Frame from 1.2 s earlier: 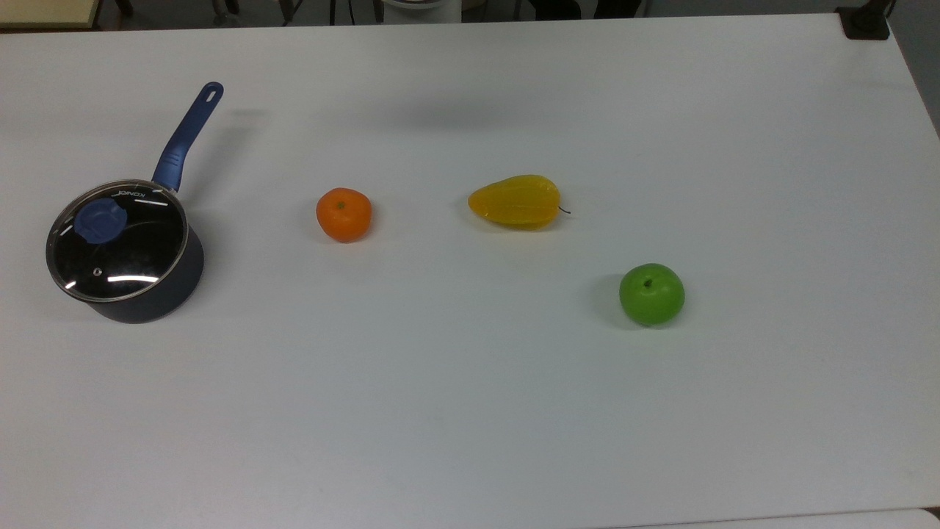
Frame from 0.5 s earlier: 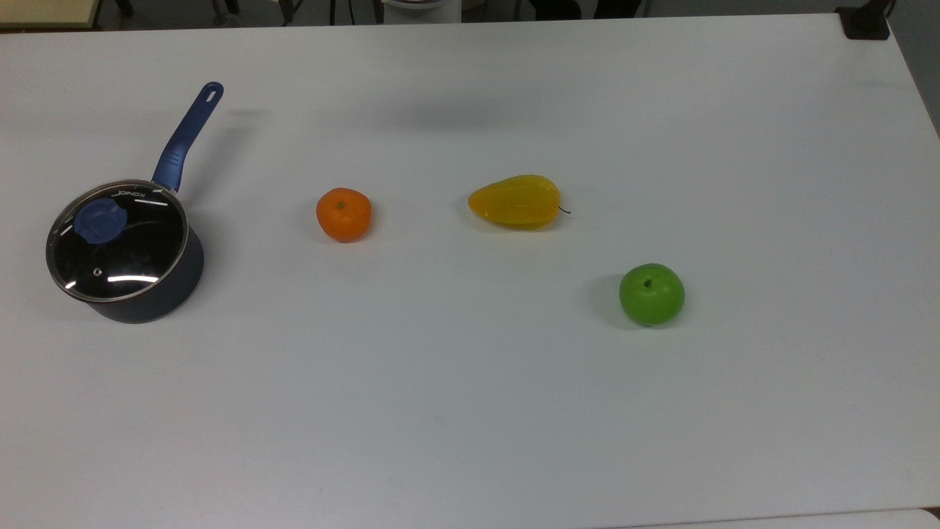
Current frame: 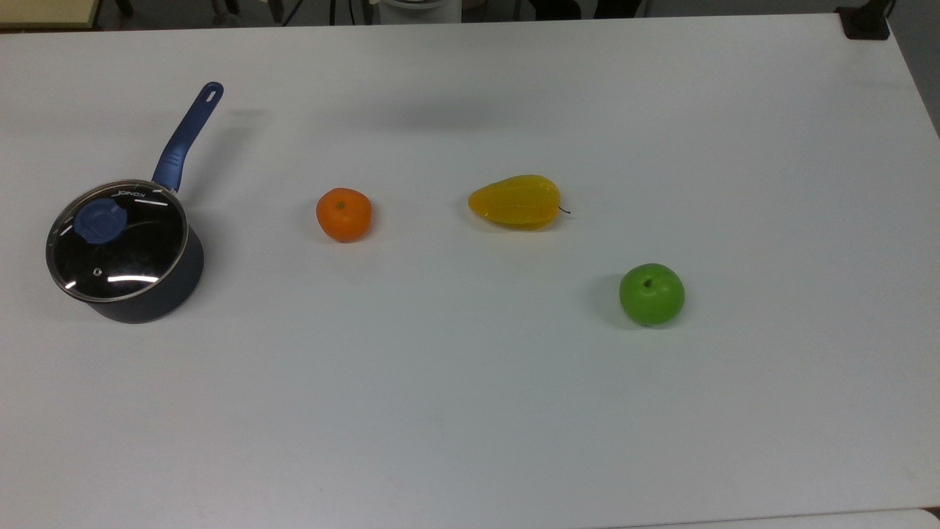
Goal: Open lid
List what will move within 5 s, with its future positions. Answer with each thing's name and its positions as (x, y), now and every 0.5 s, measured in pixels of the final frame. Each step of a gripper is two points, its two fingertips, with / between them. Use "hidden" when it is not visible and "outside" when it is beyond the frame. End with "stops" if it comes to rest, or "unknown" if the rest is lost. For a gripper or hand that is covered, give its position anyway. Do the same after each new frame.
glass lid with blue knob: (117, 241) (117, 241) (117, 241) (117, 241) (117, 241) (117, 241) (117, 241) (117, 241) (116, 241) (121, 240) (204, 244)
gripper: (281, 19)/(362, 20) (179, 53)/(257, 65) (65, 109)/(137, 129) (45, 174)/(115, 192) (55, 192)/(123, 210) (65, 210)/(132, 230) (69, 213)/(135, 232) (73, 218)/(137, 237) (81, 225)/(129, 240) (71, 217)/(117, 232) (162, 215)/(212, 227)

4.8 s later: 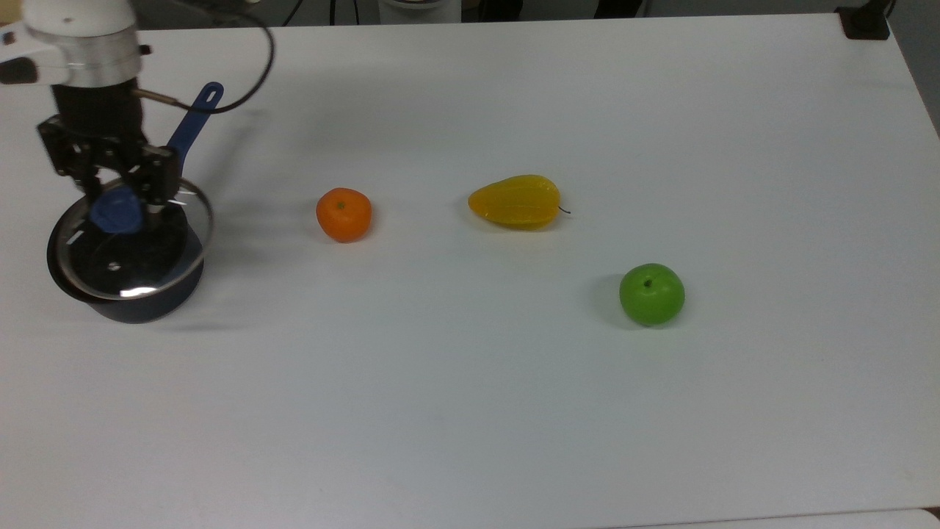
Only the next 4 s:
glass lid with blue knob: (135, 238) (302, 252) (417, 266) (441, 285) (441, 312) stops
gripper: (98, 212)/(147, 226) (267, 229)/(317, 240) (393, 251)/(441, 257) (417, 271)/(463, 276) (418, 303)/(465, 307) (412, 310)/(466, 314) (401, 297)/(472, 303) (345, 161)/(421, 178) (292, 53)/(372, 62)

